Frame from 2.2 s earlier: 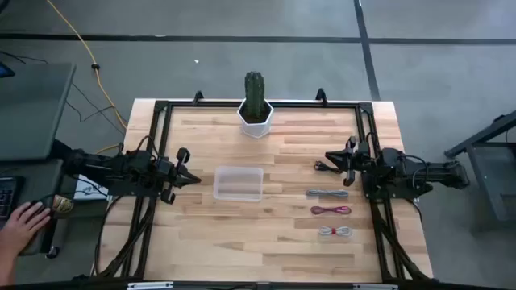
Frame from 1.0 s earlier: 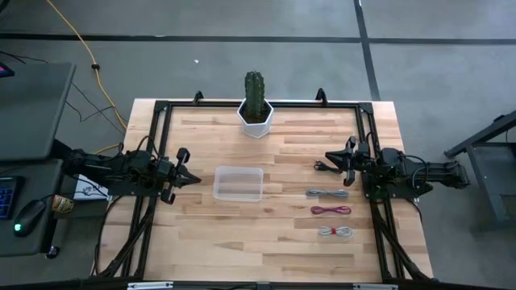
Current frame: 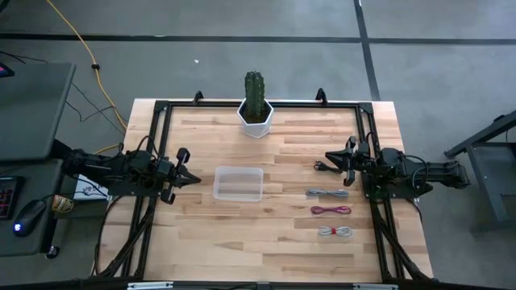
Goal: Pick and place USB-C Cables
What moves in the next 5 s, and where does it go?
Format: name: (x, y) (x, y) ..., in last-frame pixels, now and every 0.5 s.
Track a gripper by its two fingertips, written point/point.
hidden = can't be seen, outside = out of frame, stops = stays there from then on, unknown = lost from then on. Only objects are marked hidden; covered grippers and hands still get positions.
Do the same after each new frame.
robot's left gripper: (200, 182)/(200, 182) (200, 182)/(200, 182) (200, 182)/(200, 182) (200, 182)/(200, 182) (200, 182)/(200, 182) (200, 182)/(200, 182) (200, 182)/(200, 182) (200, 182)/(199, 182) (193, 154)/(193, 154) (217, 150)/(216, 155) (222, 134)/(222, 144)
robot's right gripper: (325, 155)/(325, 154) (325, 155)/(325, 154) (325, 155)/(325, 154) (325, 155)/(325, 154) (325, 155)/(325, 154) (325, 155)/(325, 154) (325, 155)/(325, 154) (325, 155)/(325, 154) (325, 155)/(325, 154) (326, 151)/(326, 150) (340, 134)/(340, 133)

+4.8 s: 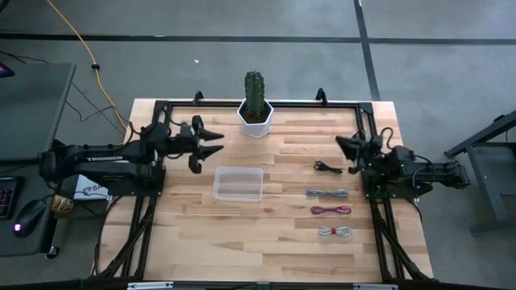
black coiled cable: (328, 168) (328, 168) (328, 168) (328, 168) (328, 168) (328, 168) (325, 162) (293, 151) (281, 150) (276, 151) (265, 158)
robot's left gripper: (223, 138)/(223, 147) (223, 135)/(222, 145) (223, 135)/(222, 145) (223, 136)/(222, 145) (223, 137)/(223, 146) (223, 137)/(223, 146) (224, 137)/(223, 146) (224, 139)/(223, 148) (222, 159)/(218, 168) (222, 148)/(222, 158) (222, 148)/(222, 158)
robot's right gripper: (336, 138)/(336, 137) (326, 138)/(329, 131) (332, 166)/(339, 158) (325, 172)/(331, 164) (329, 173)/(334, 164) (332, 168)/(333, 167) (332, 166)/(332, 166) (285, 154)/(285, 154) (271, 157)/(271, 157) stops

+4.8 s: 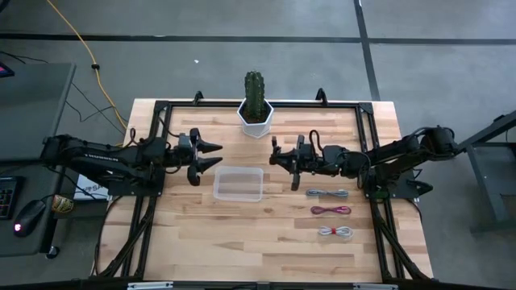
black coiled cable: (275, 151) (244, 173) (236, 183) (240, 184) stops
robot's right gripper: (271, 159)/(271, 158) (244, 178)/(244, 178) (236, 192)/(236, 192) (243, 190)/(243, 190) (246, 187)/(247, 186) (245, 186)/(246, 182) (245, 183)/(246, 177) (271, 168)/(273, 162) (294, 162)/(295, 156) (294, 162)/(295, 156) (292, 180)/(292, 173)

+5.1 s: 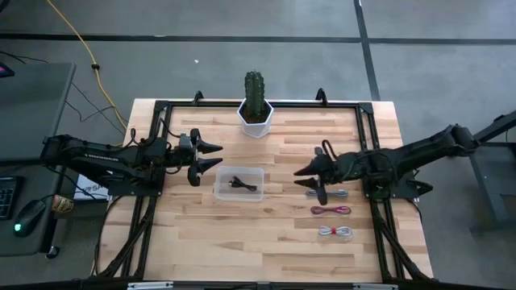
gray coiled cable: (327, 193) (327, 193) (327, 193) (327, 193) (327, 193) (327, 192) (323, 187) (288, 168) (272, 167) (257, 165) (242, 174)
robot's right gripper: (295, 181)/(294, 175) (319, 187)/(321, 181) (330, 195)/(332, 189) (328, 195)/(329, 190) (328, 196)/(330, 191) (330, 195)/(330, 194) (325, 190)/(325, 190) (286, 169)/(287, 169) (263, 163)/(263, 163) (255, 165)/(255, 165) (243, 181)/(243, 181)

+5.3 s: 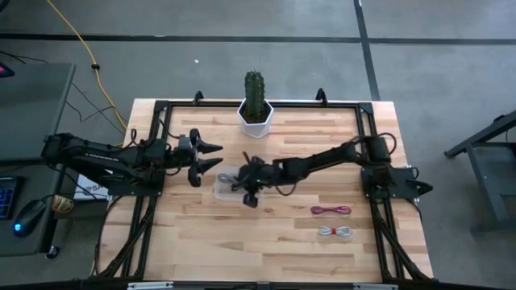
robot's right gripper: (239, 184)/(239, 184) (243, 182)/(244, 180) (241, 181)/(242, 178) (255, 174)/(257, 167) (291, 168)/(294, 163) (290, 169)/(292, 163) (289, 169)/(291, 163) (317, 198)/(319, 192) (333, 212)/(334, 206) (330, 214)/(331, 208) (330, 213)/(330, 208)

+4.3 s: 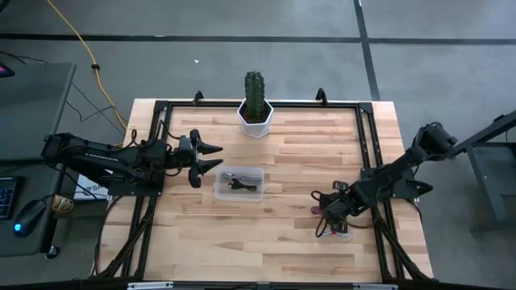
pink coiled cable: (331, 210) (330, 208) (329, 206) (320, 189) (289, 176) (276, 164) (262, 170) (249, 176) (238, 181) stops
robot's right gripper: (330, 214)/(330, 208) (330, 213)/(330, 207) (332, 211)/(332, 210) (320, 188)/(320, 188) (287, 174)/(287, 174) (272, 164)/(272, 164) (261, 163)/(261, 163) (244, 173)/(244, 173) (240, 180)/(240, 180) (240, 182)/(241, 179) (243, 181)/(244, 173)

